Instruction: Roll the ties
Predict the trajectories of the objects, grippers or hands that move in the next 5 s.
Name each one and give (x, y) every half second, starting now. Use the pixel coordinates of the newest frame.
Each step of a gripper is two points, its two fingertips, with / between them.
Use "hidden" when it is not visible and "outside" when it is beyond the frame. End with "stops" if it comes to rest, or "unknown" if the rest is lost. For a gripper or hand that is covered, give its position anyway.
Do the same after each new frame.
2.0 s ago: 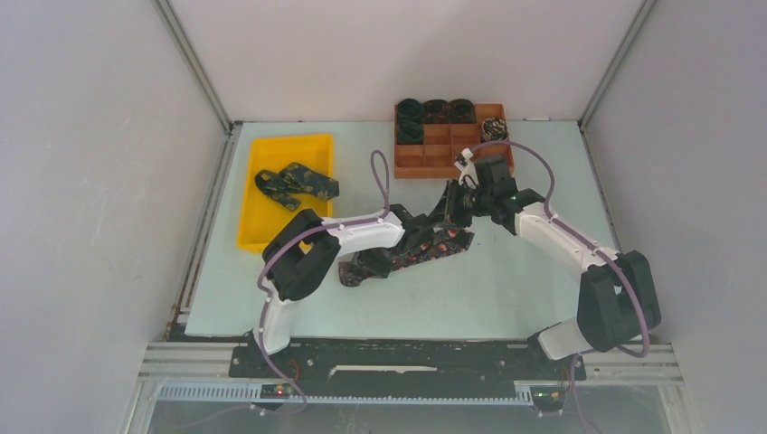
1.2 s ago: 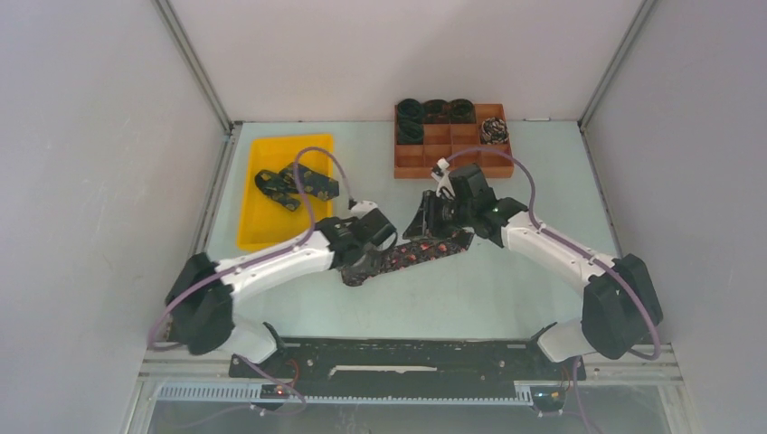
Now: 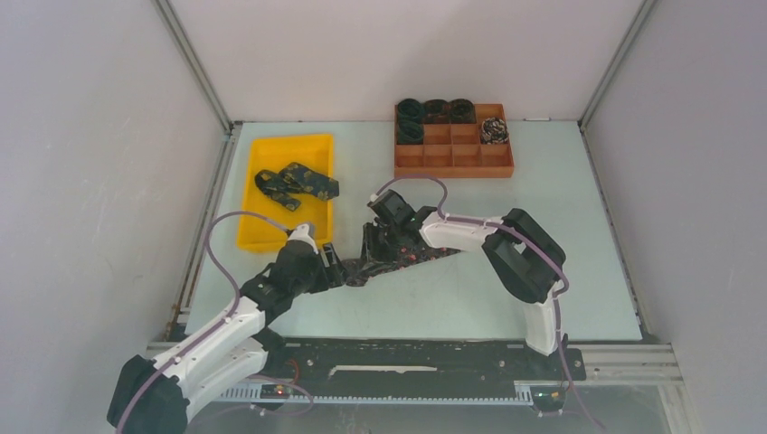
robot's left gripper: (327, 277)/(348, 272) (338, 277)/(358, 272) (344, 274)/(362, 270) (350, 272)/(361, 268) (351, 271)/(357, 270) (341, 270)/(346, 269) (335, 268)/(340, 268) (335, 263)/(340, 265) (342, 263)/(347, 265) (350, 266)/(359, 271) (351, 263)/(373, 271)
robot's right gripper: (359, 269)/(365, 270) (363, 266)/(367, 266) (363, 262)/(368, 263) (365, 260)/(369, 261) (378, 251)/(382, 252) (381, 258)/(384, 258) (391, 239)/(394, 240) (411, 234)/(415, 234) (429, 228)/(432, 229) (434, 227)/(438, 228) (428, 229)/(432, 230)

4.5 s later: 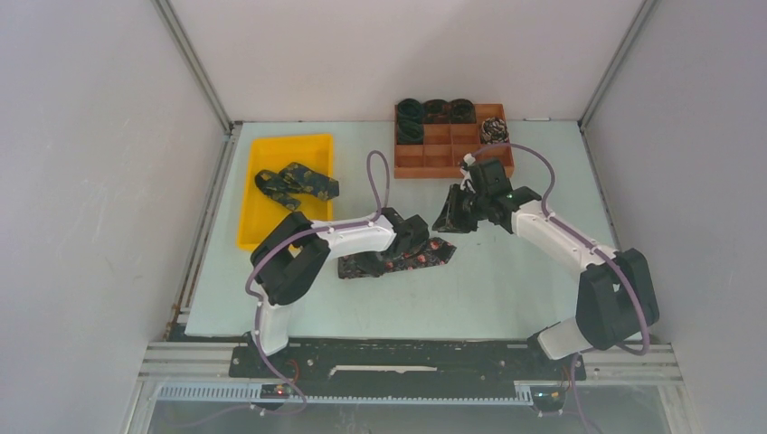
robot's left gripper: (350, 266)/(360, 271) (350, 262)/(374, 271) (322, 268)/(352, 269) (315, 270)/(342, 264) (323, 270)/(349, 263) (336, 268)/(358, 262) (349, 268)/(362, 264) (353, 266)/(362, 264) (349, 260)/(359, 260) (348, 255)/(358, 258) (359, 254)/(371, 259)
robot's right gripper: (434, 228)/(438, 229) (427, 229)/(431, 231) (392, 242)/(398, 242) (356, 253)/(364, 253) (362, 259)/(366, 260) (367, 259)/(369, 259) (372, 260)/(374, 260) (378, 254)/(380, 254) (398, 245)/(400, 245) (413, 239)/(415, 240) (435, 245)/(438, 246)

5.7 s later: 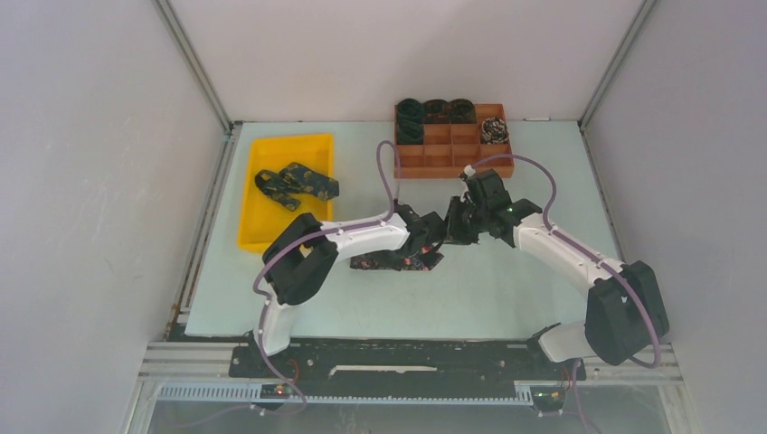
robot's left gripper: (360, 255)/(380, 263) (351, 255)/(376, 261) (319, 257)/(345, 258) (309, 261)/(334, 257) (325, 261)/(348, 257) (341, 261)/(363, 258) (350, 257)/(372, 254) (361, 258)/(377, 256) (364, 258)/(376, 256) (354, 252)/(367, 253) (351, 245)/(364, 249)
robot's right gripper: (435, 240)/(438, 240) (428, 238)/(432, 239) (401, 239)/(410, 241) (368, 247)/(377, 247) (367, 256)/(372, 256) (375, 256)/(379, 256) (378, 257)/(381, 257) (381, 257)/(384, 258) (386, 244)/(390, 245) (403, 243)/(406, 244) (421, 242)/(424, 242)

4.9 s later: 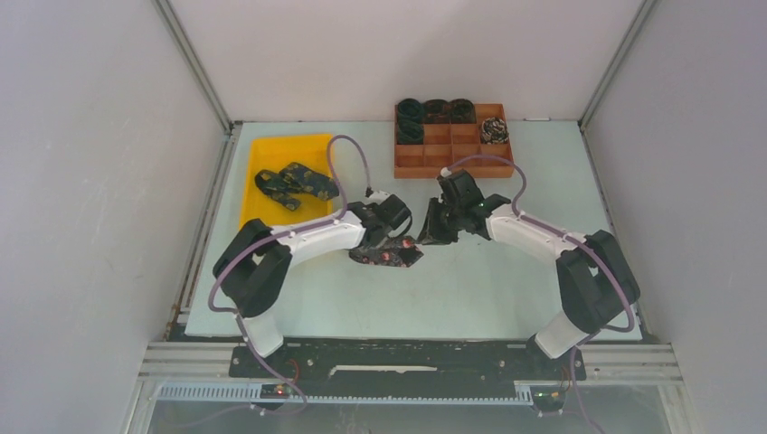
dark floral tie: (385, 252) (384, 251) (383, 251) (383, 251) (383, 251) (383, 251) (385, 251) (387, 249) (386, 248) (370, 246) (364, 245)
robot's left gripper: (352, 246)/(364, 249) (357, 244)/(368, 250) (366, 248)/(382, 257) (361, 246)/(386, 256) (334, 246)/(361, 248) (345, 246)/(369, 247) (355, 251)/(375, 251) (367, 250)/(381, 250) (370, 248)/(376, 248) (356, 242)/(362, 243) (350, 238)/(355, 241)
robot's right gripper: (419, 241)/(422, 242) (435, 239)/(438, 240) (445, 234)/(448, 235) (435, 233)/(439, 234) (397, 239)/(401, 239) (381, 242)/(385, 242) (396, 241)/(400, 242) (406, 244)/(409, 244) (411, 241)/(414, 242) (415, 242)/(418, 242) (423, 237)/(426, 238)

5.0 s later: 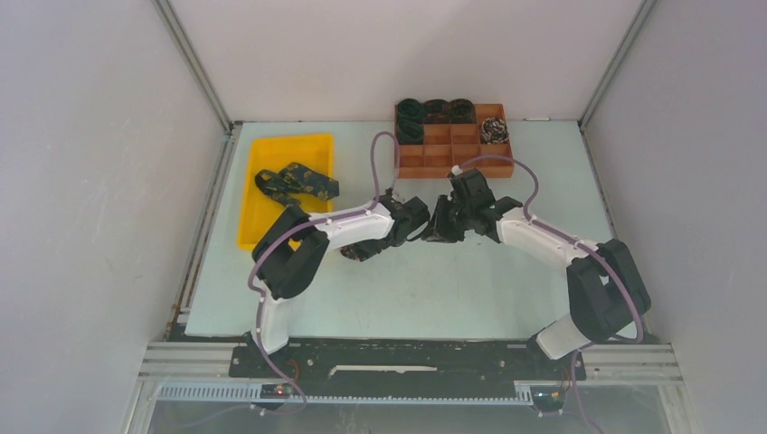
robot's left gripper: (350, 238)/(355, 241) (355, 238)/(363, 244) (361, 242)/(375, 251) (358, 236)/(377, 245) (334, 232)/(353, 236) (331, 231)/(349, 234) (332, 233)/(347, 235) (330, 233)/(345, 236) (328, 233)/(348, 237) (336, 231)/(358, 233) (344, 229)/(368, 232)
robot's right gripper: (424, 237)/(426, 238) (432, 236)/(435, 237) (436, 235)/(439, 236) (423, 229)/(436, 232) (386, 238)/(412, 241) (365, 242)/(389, 244) (364, 247)/(380, 250) (362, 249)/(373, 251) (359, 246)/(374, 250) (365, 242)/(384, 245) (389, 235)/(408, 237)

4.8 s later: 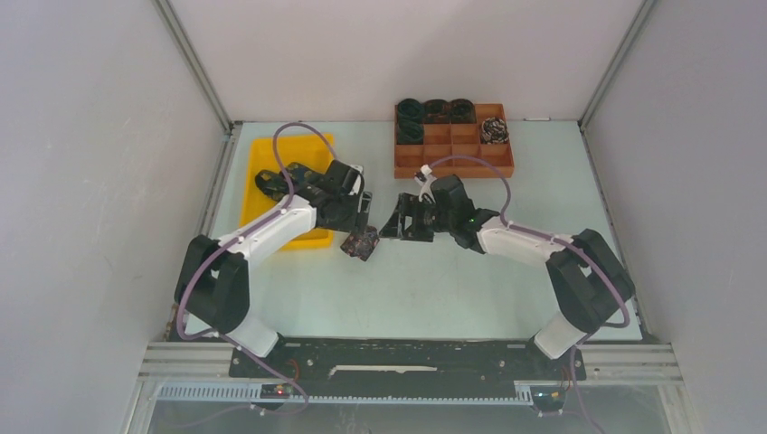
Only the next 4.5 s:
dark floral tie: (360, 242) (362, 244) (370, 246) (373, 251) (376, 253) (377, 256) (381, 248) (397, 193) (410, 154) (412, 148)
robot's left gripper: (338, 227)/(363, 230) (350, 238)/(373, 240) (362, 244)/(379, 241) (365, 250)/(383, 246) (372, 254)/(382, 251) (376, 257)/(381, 255) (380, 249)/(385, 248) (397, 193)/(402, 192) (410, 150)/(415, 149) (411, 151)/(415, 149)
robot's right gripper: (380, 234)/(399, 236) (401, 233)/(420, 236) (400, 239)/(419, 241) (387, 255)/(402, 259) (383, 255)/(389, 257) (381, 252)/(392, 255) (399, 224)/(413, 225) (428, 232)/(447, 232) stops

